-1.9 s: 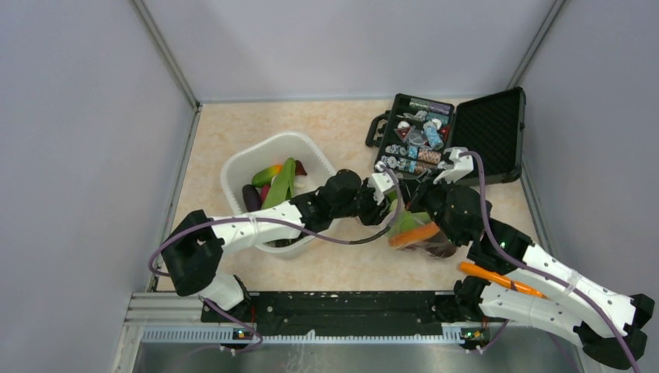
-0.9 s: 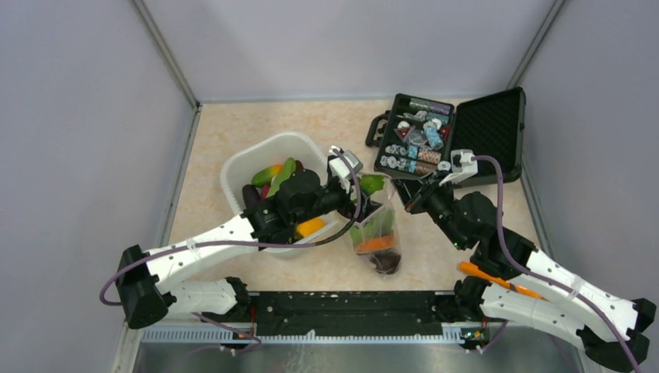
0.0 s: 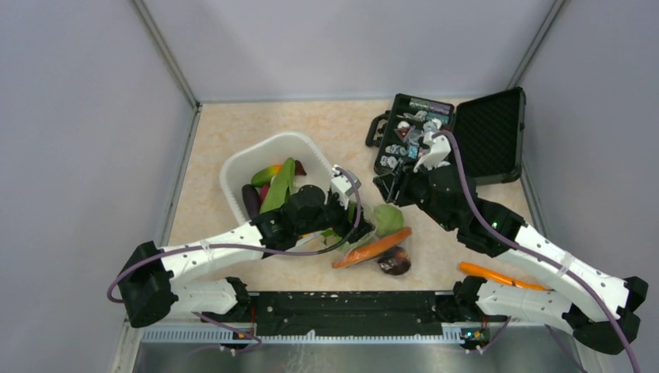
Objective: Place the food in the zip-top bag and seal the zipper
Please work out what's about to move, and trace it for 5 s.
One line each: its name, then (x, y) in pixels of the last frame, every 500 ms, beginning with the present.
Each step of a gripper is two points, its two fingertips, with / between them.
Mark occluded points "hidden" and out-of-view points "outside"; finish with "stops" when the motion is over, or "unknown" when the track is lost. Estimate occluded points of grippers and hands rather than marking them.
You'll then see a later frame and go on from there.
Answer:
clear zip-top bag of vegetables: (371, 238) (371, 239) (371, 239) (371, 239) (371, 239) (371, 239) (373, 238) (381, 234) (382, 223) (381, 212) (386, 209)
robot's left gripper: (359, 210)/(374, 226) (353, 215)/(367, 229) (352, 217)/(364, 229) (353, 220)/(360, 229) (352, 221)/(359, 228) (352, 221)/(358, 228) (351, 221)/(358, 227) (366, 216)/(371, 225) (360, 191)/(377, 215) (340, 165)/(363, 189) (346, 188)/(366, 206)
robot's right gripper: (376, 177)/(386, 176) (357, 198)/(368, 195) (357, 207)/(363, 205) (358, 210)/(371, 204) (362, 222)/(371, 217) (360, 225)/(366, 222) (365, 221)/(365, 221) (371, 196)/(371, 196) (384, 179)/(384, 179) (389, 172)/(389, 172) (390, 172)/(390, 172)

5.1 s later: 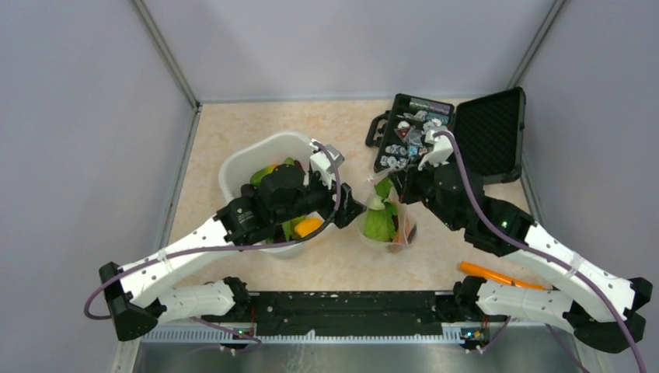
clear zip-top bag of vegetables: (387, 210) (389, 212) (388, 214) (376, 214) (366, 218) stops
robot's left gripper: (346, 190)/(366, 207) (353, 204)/(367, 216) (360, 208)/(360, 208) (359, 183)/(359, 183) (371, 177)/(371, 177) (368, 177)/(368, 177) (371, 180)/(371, 180) (381, 181)/(381, 181) (386, 185)/(386, 185) stops
robot's right gripper: (390, 172)/(390, 172) (386, 174)/(386, 174) (386, 176)/(386, 176) (391, 181)/(391, 181) (389, 182)/(398, 176) (431, 149)/(440, 147) (408, 174)/(419, 161) (409, 195)/(410, 170) (407, 198)/(406, 183) (406, 194)/(405, 185) (401, 188)/(401, 185)

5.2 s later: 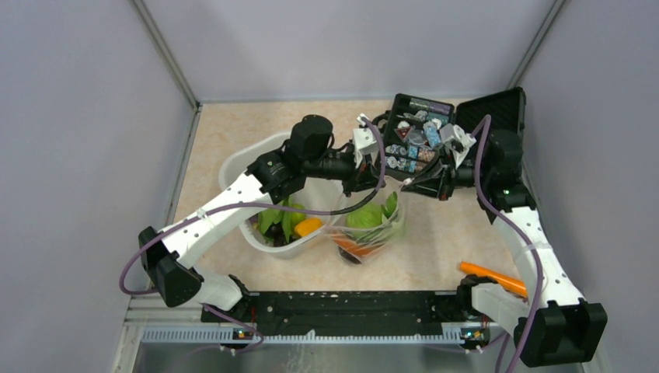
robot's left gripper: (386, 184)/(386, 184) (382, 168)/(389, 191) (383, 146)/(392, 180) (386, 159)/(401, 190) (389, 177)/(391, 184) (391, 186)/(391, 186) (393, 191)/(393, 191) (392, 190)/(392, 190) (392, 190)/(392, 190) (394, 172)/(399, 190) (410, 180)/(411, 189)

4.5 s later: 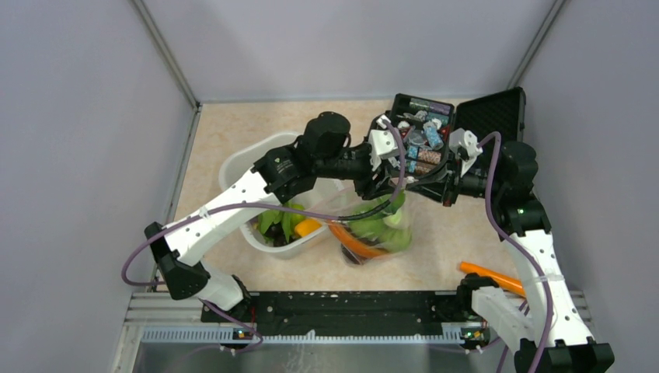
robot's left gripper: (395, 171)/(400, 190) (411, 181)/(412, 189) (413, 184)/(413, 184) (408, 185)/(408, 185) (403, 186)/(403, 186) (407, 189)/(407, 189) (405, 186)/(405, 186) (386, 188)/(386, 188) (375, 189)/(375, 189) (386, 189)/(386, 189) (390, 188)/(390, 188)
robot's right gripper: (406, 185)/(406, 185) (406, 187)/(406, 187) (406, 187)/(406, 187) (406, 187)/(406, 187) (406, 187)/(406, 187) (405, 189)/(405, 184) (405, 185)/(405, 185) (406, 183)/(406, 183) (408, 181)/(408, 181) (411, 182)/(416, 163) (397, 181)/(400, 168)

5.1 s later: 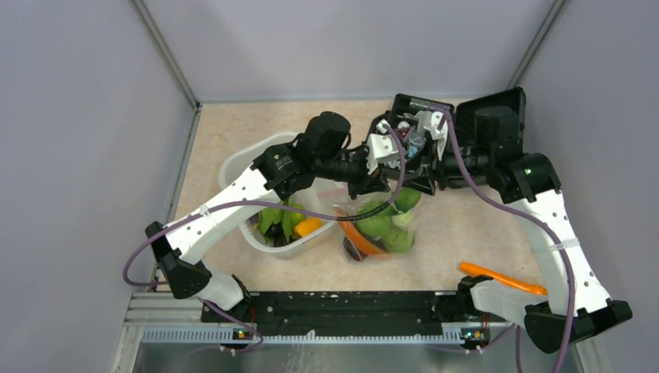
robot's left gripper: (390, 188)/(390, 188) (390, 187)/(390, 187) (391, 185)/(391, 185) (373, 184)/(373, 184) (362, 183)/(362, 183) (367, 184)/(367, 184) (369, 184)/(369, 184) (370, 184)/(370, 184) (368, 182)/(368, 182) (356, 185)/(356, 185) (363, 187)/(363, 187)
robot's right gripper: (397, 182)/(400, 169) (393, 188)/(395, 181) (396, 186)/(396, 186) (397, 183)/(397, 183) (396, 183)/(398, 178) (391, 186)/(397, 168) (379, 185)/(382, 171) (375, 182)/(375, 180) (377, 181)/(377, 181) (380, 182)/(380, 182) (377, 191)/(379, 179)

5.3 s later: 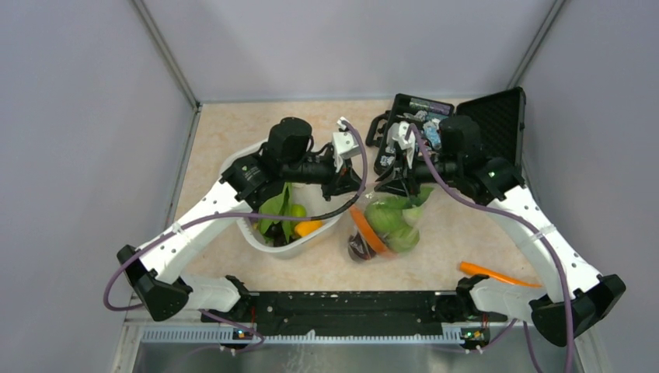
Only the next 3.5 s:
clear zip-top bag of vegetables: (386, 218) (386, 218) (387, 213) (391, 201) (394, 192) stops
robot's left gripper: (365, 186)/(365, 186) (355, 183)/(355, 183) (341, 173)/(347, 188) (319, 157)/(341, 184) (303, 160)/(330, 178) (250, 155)/(281, 149) (222, 171)/(251, 155) (212, 176)/(240, 156)
robot's right gripper: (374, 187)/(375, 184) (377, 184)/(377, 184) (377, 183)/(377, 183) (386, 166)/(387, 165) (386, 154)/(397, 149) (427, 142)/(451, 145) (433, 147)/(462, 153) (442, 148)/(473, 154)

